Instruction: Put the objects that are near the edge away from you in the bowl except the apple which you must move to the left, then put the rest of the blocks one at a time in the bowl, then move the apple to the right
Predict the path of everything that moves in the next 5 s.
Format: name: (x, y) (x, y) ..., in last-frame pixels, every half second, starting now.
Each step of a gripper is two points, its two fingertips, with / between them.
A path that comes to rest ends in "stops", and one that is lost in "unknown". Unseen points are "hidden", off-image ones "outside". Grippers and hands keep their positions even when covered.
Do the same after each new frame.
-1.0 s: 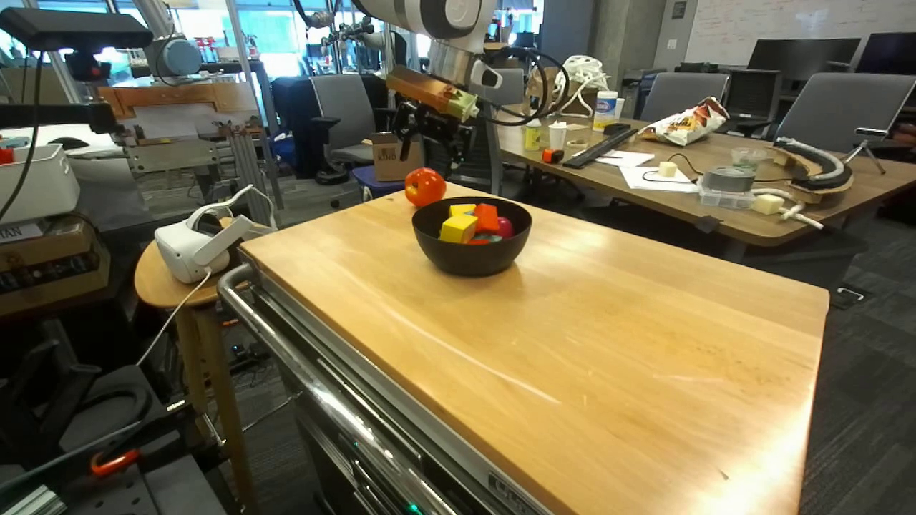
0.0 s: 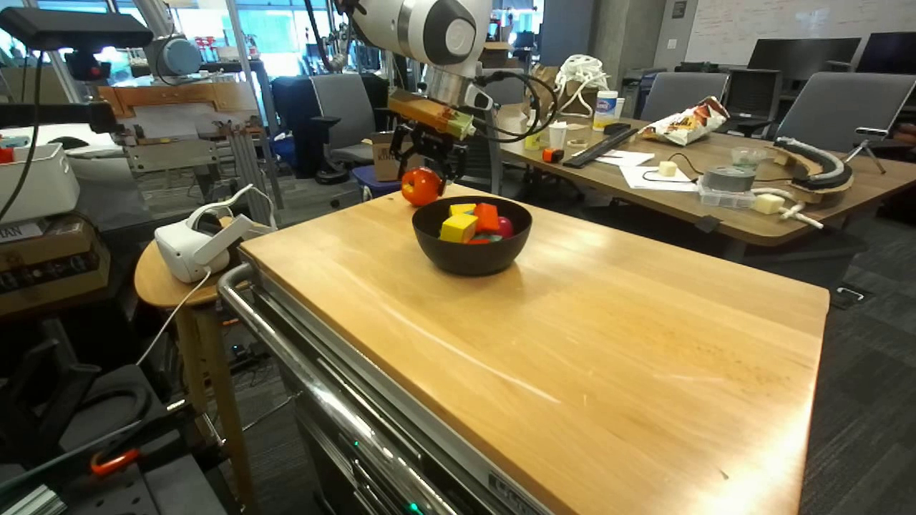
red apple: (422, 187) (495, 183) (580, 177) (664, 172) (672, 210) (655, 237) (634, 255) (636, 267) stops
gripper: (439, 195)/(402, 180) (464, 180)/(430, 167) (591, 126)/(548, 115) (700, 179)/(644, 161) (714, 224)/(653, 203) (678, 261)/(620, 236) (663, 274)/(606, 248) (661, 267)/(595, 238) (678, 165)/(599, 142) (668, 196)/(593, 169) (668, 195)/(593, 169)

